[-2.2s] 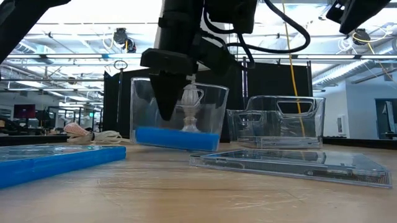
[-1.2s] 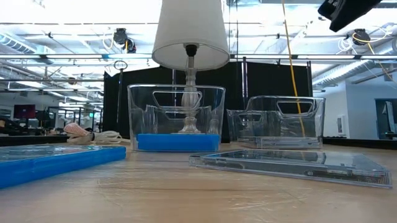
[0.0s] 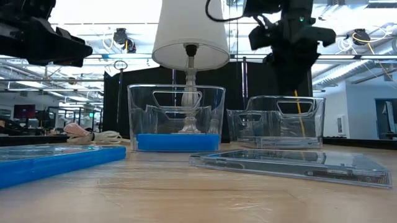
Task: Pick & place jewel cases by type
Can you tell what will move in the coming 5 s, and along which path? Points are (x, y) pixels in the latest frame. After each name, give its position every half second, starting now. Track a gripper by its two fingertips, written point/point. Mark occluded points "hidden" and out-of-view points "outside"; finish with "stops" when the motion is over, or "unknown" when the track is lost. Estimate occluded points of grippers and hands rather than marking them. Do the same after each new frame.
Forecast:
clear plastic bin: (277, 122) (277, 122) (280, 122) (283, 121) (287, 121) stops
left gripper: (82, 65)/(92, 50) (81, 69)/(91, 55) (80, 71)/(89, 56) (80, 73)/(87, 56) (79, 75)/(85, 55) (79, 76)/(86, 57) (78, 77)/(89, 60) (79, 77)/(90, 61) (91, 59)/(98, 34) (166, 90)/(172, 77) (188, 124)/(194, 117)
right gripper: (288, 98)/(292, 97) (294, 108)/(298, 106) (293, 107)/(296, 104) (285, 97)/(288, 95) (278, 87)/(281, 85) (281, 73)/(289, 76) (287, 57)/(302, 68) (287, 46)/(310, 62) (274, 35)/(303, 49) (297, 68)/(305, 76) (296, 93)/(300, 98)

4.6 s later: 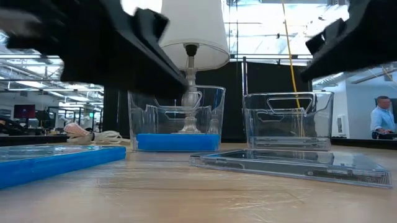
clear jewel case with black tray: (292, 164) (292, 164) (293, 164) (296, 165) (300, 168) (305, 173) stops
left gripper: (181, 96)/(187, 85) (189, 131)/(196, 125) (183, 146)/(190, 141) (172, 157)/(181, 151) (169, 160)/(178, 153) (172, 158)/(181, 150) (171, 148)/(181, 139) (174, 148)/(182, 138) (192, 142)/(199, 133) (182, 152)/(191, 141) (162, 163)/(181, 143)
right gripper: (301, 75)/(305, 81) (294, 97)/(299, 102) (280, 119)/(285, 123) (263, 141)/(269, 144) (259, 151)/(265, 153) (263, 152)/(269, 155) (263, 142)/(268, 147) (264, 139)/(269, 144) (262, 137)/(267, 142) (282, 130)/(287, 135) (332, 136)/(337, 141)

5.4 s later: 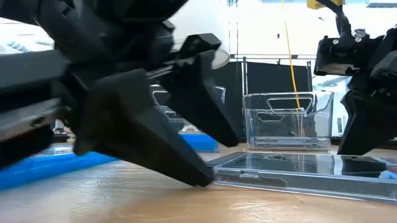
clear jewel case with black tray: (305, 173) (309, 173) (312, 173) (314, 171) (315, 171) (316, 174) (316, 174) (315, 172) (321, 167) (326, 154) (331, 138)
left gripper: (208, 182)/(235, 144) (230, 180)/(249, 139) (240, 174)/(257, 131) (248, 169)/(263, 124) (255, 166)/(270, 120) (246, 177)/(268, 131) (243, 176)/(268, 127) (241, 169)/(269, 117) (242, 165)/(266, 118) (245, 164)/(266, 118) (249, 162)/(268, 117)
right gripper: (336, 157)/(342, 160) (324, 156)/(330, 159) (322, 157)/(328, 160) (323, 157)/(329, 160) (323, 157)/(329, 160) (322, 157)/(328, 160) (322, 157)/(329, 160) (323, 157)/(329, 160) (340, 154)/(348, 158) (345, 143)/(354, 147) (346, 130)/(357, 134)

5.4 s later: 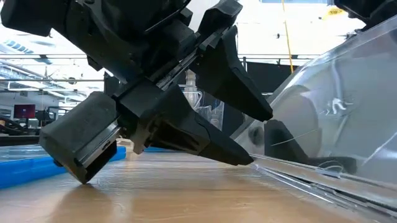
clear jewel case with black tray: (335, 127) (333, 113) (330, 101) (323, 98) (310, 98) (305, 93) (311, 96) (321, 106) (336, 100) (332, 84) (337, 81)
left gripper: (251, 161)/(270, 116) (261, 154)/(273, 118) (272, 148)/(277, 116) (276, 121)/(275, 91) (277, 86)/(271, 57) (274, 73)/(271, 41) (273, 71)/(270, 37) (275, 77)/(270, 46) (284, 84)/(277, 50) (289, 94)/(279, 55) (286, 102)/(282, 50)
right gripper: (347, 121)/(359, 125) (335, 102)/(345, 107) (316, 94)/(324, 99) (301, 83)/(308, 89) (285, 63)/(291, 78) (276, 54)/(281, 74) (270, 55)/(277, 70) (276, 54)/(284, 70) (314, 66)/(321, 76) (323, 71)/(331, 80) (342, 80)/(352, 89)

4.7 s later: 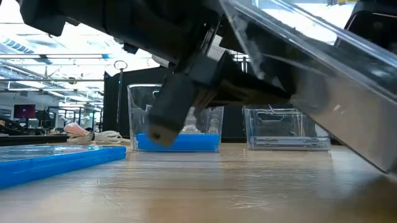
clear jewel case with black tray: (329, 77) (339, 83) (340, 80) (336, 48) (327, 12) (323, 10) (327, 13) (332, 14) (333, 15) (325, 13) (317, 11)
left gripper: (290, 97)/(279, 57) (287, 99)/(282, 53) (287, 83)/(281, 57) (282, 52)/(277, 34) (286, 17)/(283, 6) (282, 16)/(280, 5) (282, 20)/(280, 7) (288, 20)/(284, 6) (276, 21)/(273, 6) (221, 25)/(219, 11) (165, 29)/(166, 16)
right gripper: (323, 71)/(332, 81) (344, 81)/(354, 90) outside outside outside outside outside outside (356, 2)/(354, 0) outside outside

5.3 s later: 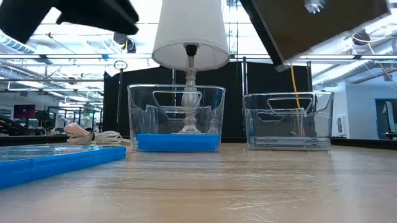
clear jewel case with black tray: (313, 9) (288, 3) (292, 9) (271, 57) (277, 84) (281, 99) (285, 106) (288, 114) (292, 122) (295, 130) (298, 136)
clear plastic bin: (288, 121) (288, 121) (288, 121) (288, 121) (288, 121) (287, 121) (286, 121) (284, 121) (288, 121) (294, 121) (298, 121)
clear jewel case: (290, 143) (290, 143) (290, 143) (290, 143) (290, 143) (289, 143) (287, 143) (286, 143) (290, 143) (296, 144) (301, 144)
left gripper: (136, 31)/(137, 19) (98, 67)/(99, 62) (102, 56)/(103, 53) (89, 45)/(91, 41) (87, 49)/(89, 45) (86, 51)/(87, 47) (86, 51)/(87, 47) (86, 51)/(87, 48) (88, 52)/(89, 48) (90, 52)/(92, 48) (92, 52)/(94, 48)
right gripper: outside outside outside (270, 50)/(279, 55) (277, 75)/(284, 79) (280, 88)/(288, 95) (280, 95)/(293, 105) (281, 101)/(297, 116) (284, 90)/(301, 103) (288, 75)/(305, 84) (292, 63)/(309, 69)

